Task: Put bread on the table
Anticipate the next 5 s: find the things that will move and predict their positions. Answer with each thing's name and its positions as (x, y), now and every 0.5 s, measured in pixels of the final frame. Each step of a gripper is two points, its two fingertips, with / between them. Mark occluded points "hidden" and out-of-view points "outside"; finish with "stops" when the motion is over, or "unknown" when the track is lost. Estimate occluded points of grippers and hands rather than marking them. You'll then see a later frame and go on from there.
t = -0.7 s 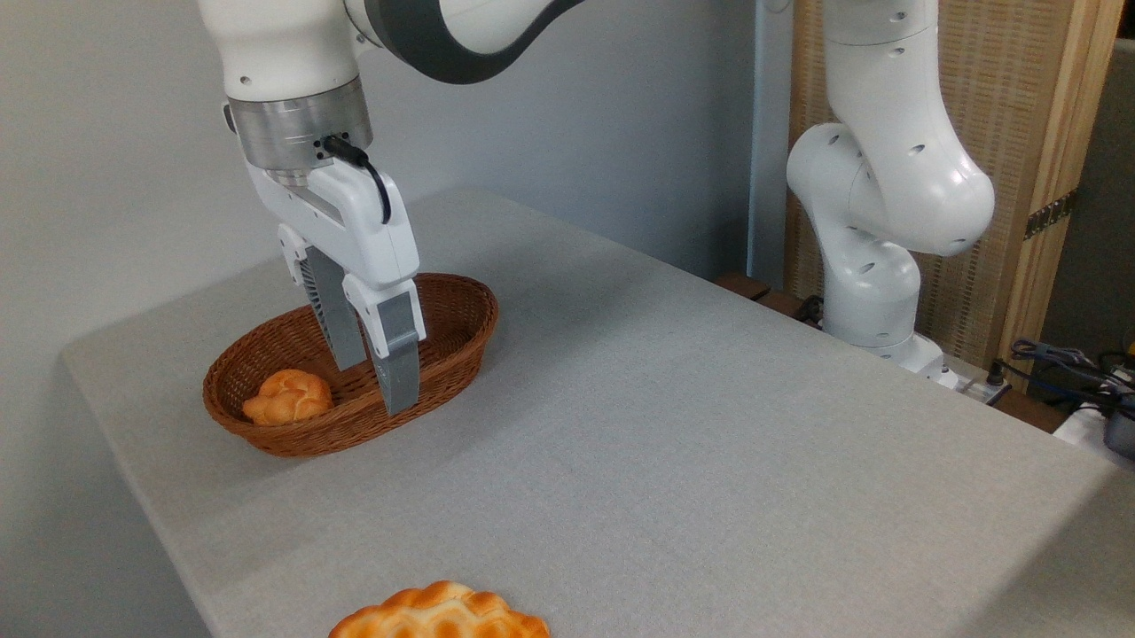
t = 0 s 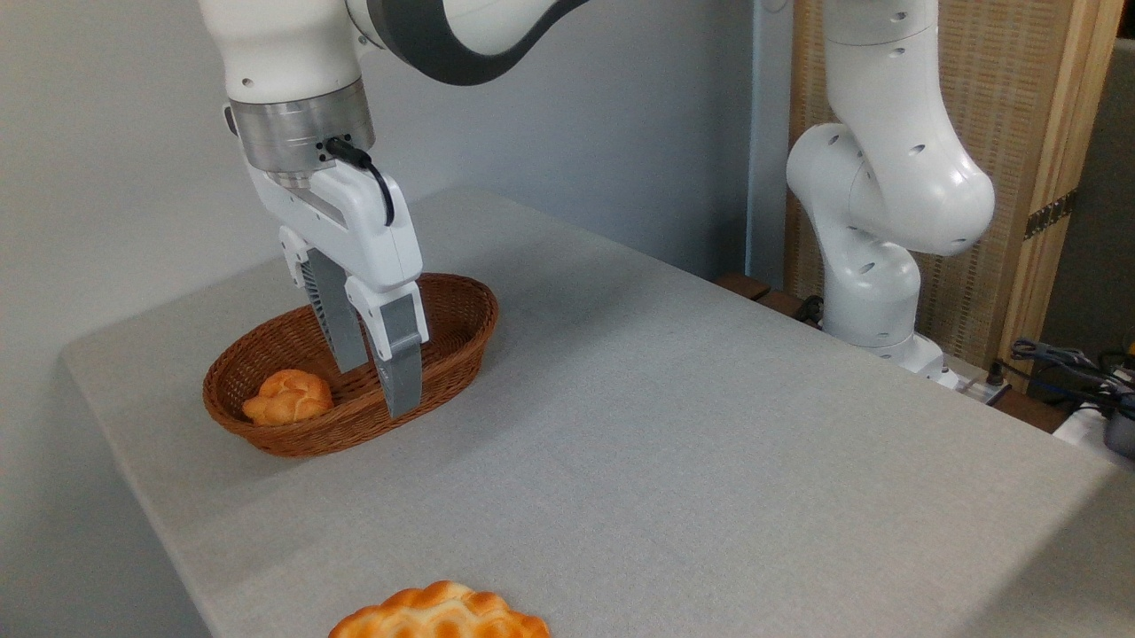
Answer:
robot gripper: (406, 411)/(353, 367) (406, 411)/(353, 367) (406, 411)/(353, 367) (406, 411)/(353, 367) (405, 411)/(353, 366) (394, 409)/(346, 365) (350, 404)/(321, 363) (307, 400)/(296, 362) (297, 407)/(290, 371) (296, 418)/(289, 383) (295, 412)/(287, 383)

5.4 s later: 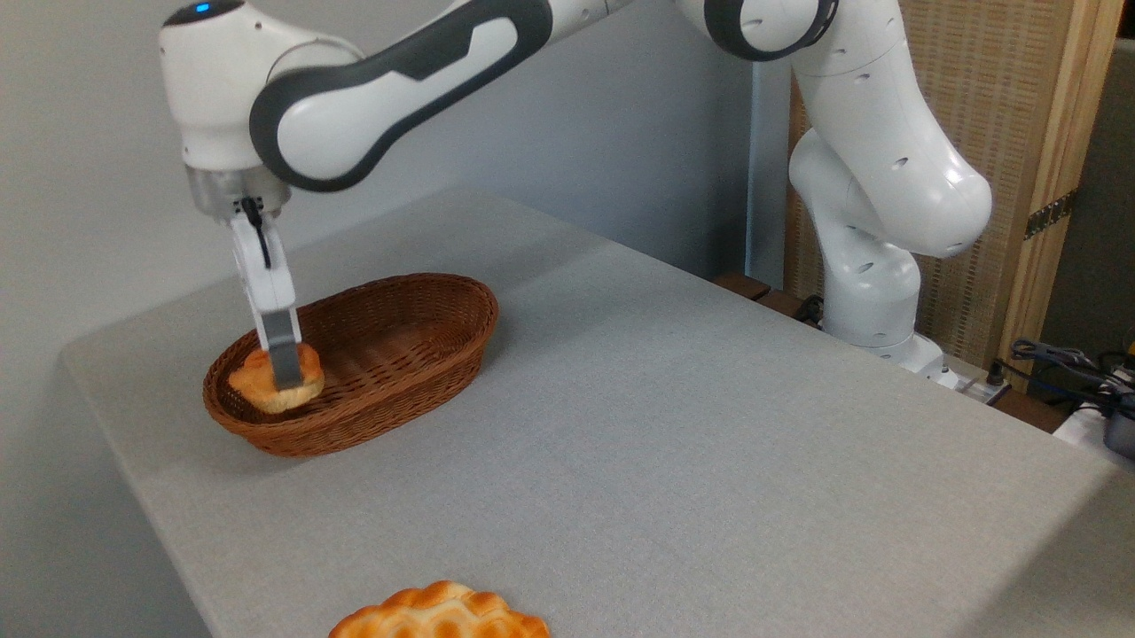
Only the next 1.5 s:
small knotted bread roll: (278, 378) (328, 376) (404, 415) (454, 448)
robot gripper: (289, 386)/(280, 362) (344, 381)/(319, 354) (422, 420)/(390, 390) (436, 431)/(390, 399)

